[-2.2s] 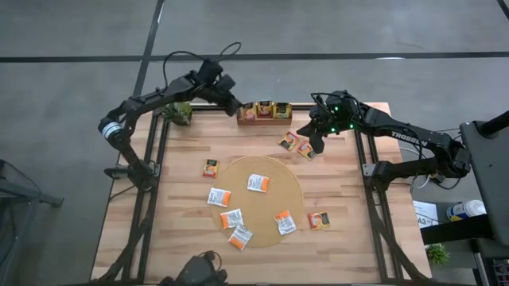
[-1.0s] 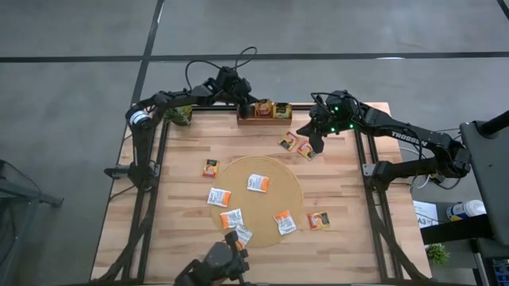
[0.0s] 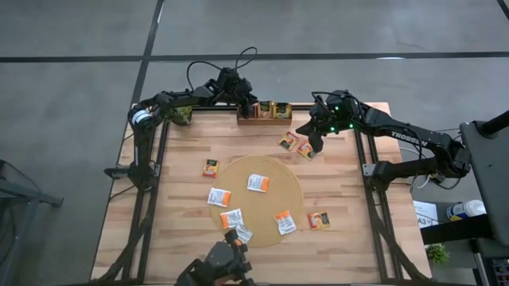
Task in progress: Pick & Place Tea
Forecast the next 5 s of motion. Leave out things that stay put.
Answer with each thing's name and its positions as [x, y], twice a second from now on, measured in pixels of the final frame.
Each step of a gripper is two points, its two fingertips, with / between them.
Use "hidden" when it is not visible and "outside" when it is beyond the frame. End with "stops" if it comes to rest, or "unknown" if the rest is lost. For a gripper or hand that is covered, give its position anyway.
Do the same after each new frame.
robot's left gripper: [256, 98]/[257, 100] [252, 95]/[255, 99] [234, 119]/[236, 123] [229, 144]/[231, 151] [212, 151]/[215, 160] [203, 152]/[206, 161] [203, 155]/[207, 164] [204, 154]/[208, 163] [205, 158]/[208, 167] [205, 159]/[209, 168] [207, 164]/[208, 164]

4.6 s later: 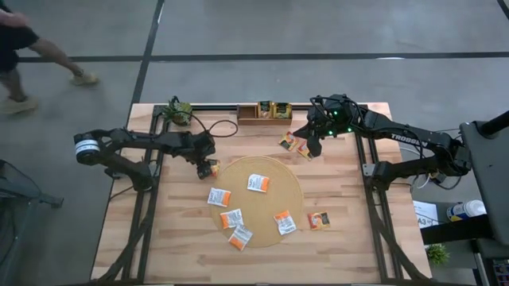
orange tea packet: [212, 167] [212, 166] [224, 153] [247, 129] [255, 119] [260, 113] [265, 107] stops
robot's left gripper: [206, 159]/[209, 167] [208, 163]/[208, 164] [221, 145]/[221, 145] [244, 120]/[244, 120] [256, 111]/[256, 111] [259, 99]/[259, 99] [259, 101]/[259, 101] [260, 101]/[260, 101] [259, 100]/[259, 100] [260, 102]/[260, 102] [257, 99]/[260, 101]
robot's right gripper: [293, 135]/[293, 134] [293, 135]/[293, 134] [293, 135]/[293, 135] [293, 138]/[293, 138] [298, 136]/[298, 136] [307, 127]/[307, 127] stops

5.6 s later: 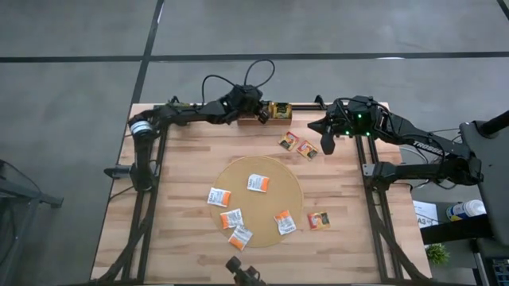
robot's left gripper: [260, 98]/[262, 100] [264, 106]/[264, 106] [267, 108]/[267, 108] [266, 108]/[266, 108] [266, 108]/[266, 108] [266, 108]/[266, 108] [264, 110]/[264, 110] [266, 113]/[266, 113] [267, 118]/[267, 118] [265, 117]/[265, 117] [263, 118]/[263, 118]
robot's right gripper: [307, 126]/[307, 126] [311, 136]/[312, 134] [315, 149]/[321, 146] [312, 154]/[320, 153] [311, 156]/[319, 154] [310, 174]/[317, 171] [325, 206]/[331, 200] [327, 227]/[336, 226] [319, 229]/[329, 229] [321, 226]/[331, 226] [323, 223]/[332, 223]

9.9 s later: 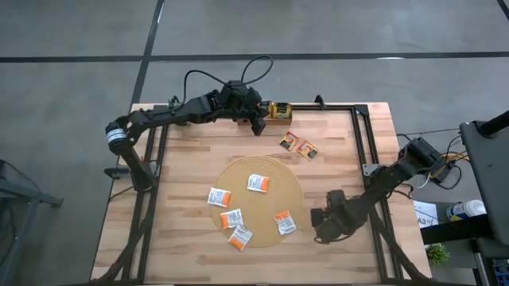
robot's left gripper: [268, 111]/[269, 111] [273, 115]/[273, 116] [263, 117]/[265, 123] [256, 106]/[258, 113] [253, 100]/[256, 107] [260, 92]/[263, 98] [267, 98]/[269, 105] [272, 106]/[274, 113] [272, 102]/[275, 109] [274, 104]/[277, 111] [275, 107]/[277, 114]
robot's right gripper: [333, 216]/[333, 216] [326, 190]/[326, 190] [310, 150]/[310, 150] [297, 129]/[297, 129] [290, 115]/[290, 115] [284, 109]/[284, 109] [283, 110]/[283, 110] stops

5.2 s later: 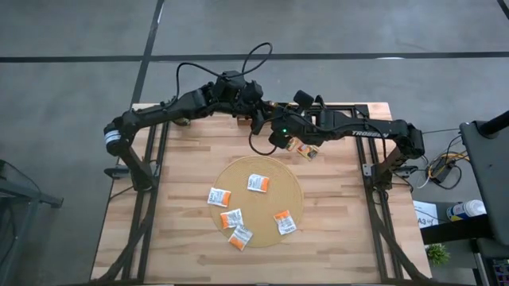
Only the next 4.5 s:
orange tea packet: [272, 110] [271, 110] [270, 110] [269, 110] [268, 109] [266, 104] [262, 99] [262, 102] stops
robot's left gripper: [274, 108]/[277, 114] [275, 111]/[275, 111] [273, 108]/[273, 108] [271, 103]/[271, 103] [268, 94]/[268, 94] [268, 90]/[268, 90] [263, 87]/[263, 87] [262, 89]/[262, 89] stops
robot's right gripper: [280, 112]/[280, 112] [280, 111]/[280, 111] [279, 112]/[281, 110] [282, 110]/[288, 102] [289, 105]/[296, 97] [290, 105]/[298, 97] [292, 102]/[299, 95] [295, 97]/[302, 92] stops

